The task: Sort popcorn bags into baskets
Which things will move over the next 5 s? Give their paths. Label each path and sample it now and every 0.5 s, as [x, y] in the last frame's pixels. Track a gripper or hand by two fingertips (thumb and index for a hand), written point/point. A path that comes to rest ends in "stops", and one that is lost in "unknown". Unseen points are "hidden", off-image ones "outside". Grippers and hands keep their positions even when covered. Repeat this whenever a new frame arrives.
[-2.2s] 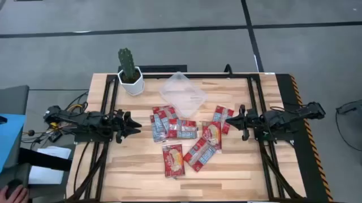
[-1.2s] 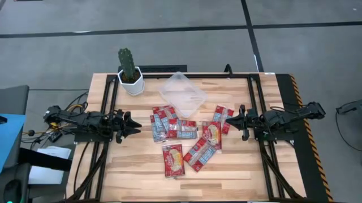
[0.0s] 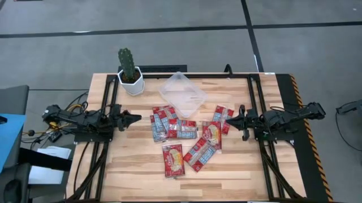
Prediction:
red and blue popcorn bag: [167, 122] [167, 122] [167, 122] [169, 122] [170, 122] [171, 121] [172, 111] [173, 101] [178, 90] [178, 85] [177, 86]
red and blue popcorn bag: [164, 119] [164, 119] [164, 119] [166, 119] [169, 119] [171, 119] [173, 122] [174, 125] stops
robot's left gripper: [142, 116]/[141, 118] [144, 116]/[144, 116] [146, 116]/[150, 115] [153, 109]/[160, 108] [161, 111]/[165, 110] [164, 110]/[164, 110] [159, 104]/[159, 104] [164, 89]/[164, 89] [185, 76]/[185, 76] [185, 75]/[185, 75] [182, 78]/[182, 78]

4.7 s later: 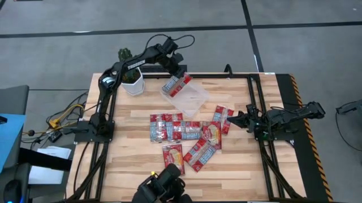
robot's left gripper: [184, 75]/[184, 75] [180, 77]/[181, 78] [178, 75]/[182, 77] [188, 87]/[190, 90] [178, 110]/[179, 113] [158, 110]/[162, 119] [148, 118]/[156, 119] [147, 120]/[154, 121] [146, 123]/[153, 122] [151, 126]/[157, 125] [154, 125]/[156, 125]
robot's right gripper: [227, 119]/[227, 118] [227, 119]/[227, 119] [227, 119]/[227, 119] [227, 119]/[227, 118] [227, 119]/[227, 119] [226, 120]/[226, 120] [229, 113]/[228, 113] [228, 111]/[228, 111] [213, 120]/[213, 119] [208, 123]/[209, 122] [206, 125]/[207, 124]

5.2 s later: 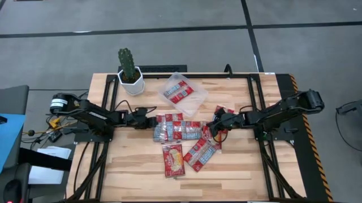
red and blue popcorn bag: [161, 128] [159, 129] [164, 117] [177, 100] [184, 97] [186, 104] stops
robot's left gripper: [155, 124]/[155, 124] [156, 122]/[156, 122] [160, 111]/[160, 111] [174, 89]/[174, 89] [188, 88]/[188, 88] [188, 95]/[188, 95] [186, 94]/[190, 97] [181, 89]/[184, 91] [183, 92]/[183, 92] [182, 94]/[182, 94] [178, 93]/[178, 93]
robot's right gripper: [206, 125]/[207, 124] [204, 125]/[205, 125] [205, 121]/[205, 120] [205, 117]/[206, 117] stops

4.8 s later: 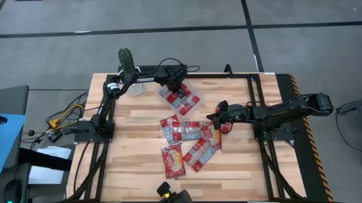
red and blue popcorn bag: [172, 129] [172, 129] [172, 129] [174, 130] [179, 131] [176, 127] [173, 123] [170, 124] [170, 128] [172, 129] [175, 131]
robot's left gripper: [178, 89]/[178, 89] [175, 90]/[175, 90] [154, 120]/[158, 122] [162, 128]/[168, 127] [168, 128]/[169, 128] [169, 124]/[169, 124] [167, 117]/[167, 117] [169, 110]/[169, 110] [156, 122]/[160, 122] [160, 127]/[166, 126] [166, 127]/[167, 127]

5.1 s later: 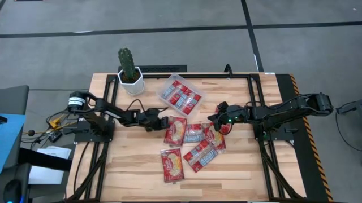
red and blue popcorn bag: [175, 131] [174, 131] [174, 131] [173, 132] [175, 133] [176, 134] [178, 125] [177, 123] [176, 122] [176, 122] [171, 122]
robot's left gripper: [167, 127]/[167, 127] [169, 126]/[169, 126] [169, 126]/[169, 126] [170, 126]/[170, 126] [171, 128]/[173, 128] [173, 129]/[173, 129] [180, 123]/[180, 123] [184, 115]/[184, 115] [185, 120]/[186, 120] [180, 125]/[180, 126] [159, 121]/[160, 127]
robot's right gripper: [207, 118]/[208, 117] [205, 126]/[205, 126] [190, 130]/[190, 130] [181, 134]/[181, 133] [180, 130]/[180, 130] [181, 133]/[181, 133] [182, 124]/[182, 123] [183, 117]/[183, 117] [184, 118]/[184, 117] [185, 122]/[186, 121] [186, 125]/[186, 124]

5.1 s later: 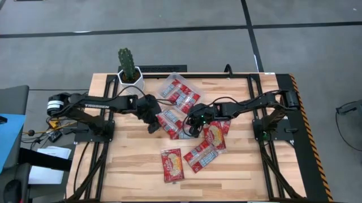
red and blue popcorn bag: [170, 122] [170, 122] [171, 122] [172, 123] [170, 128] [171, 108] [172, 90] [174, 86] stops
human hand: outside outside outside outside outside outside outside [152, 202]/[144, 199] [153, 201]/[145, 198] [155, 199]/[147, 196] [157, 197]/[148, 195]
robot's left gripper: [160, 120]/[161, 125] [156, 115]/[161, 119] [159, 119]/[164, 122] [164, 123]/[168, 125] [169, 126]/[169, 126] [168, 108]/[168, 108] [169, 83]/[169, 84] [176, 85]/[176, 85] [175, 82]/[174, 82] [175, 82]/[175, 83] [173, 84]/[171, 88]
robot's right gripper: [186, 124]/[186, 123] [186, 123]/[186, 122] [185, 128]/[185, 128] [183, 133]/[183, 132] [185, 129]/[185, 129] [190, 116]/[190, 115] [197, 106]/[198, 105] [200, 105]/[200, 105] stops

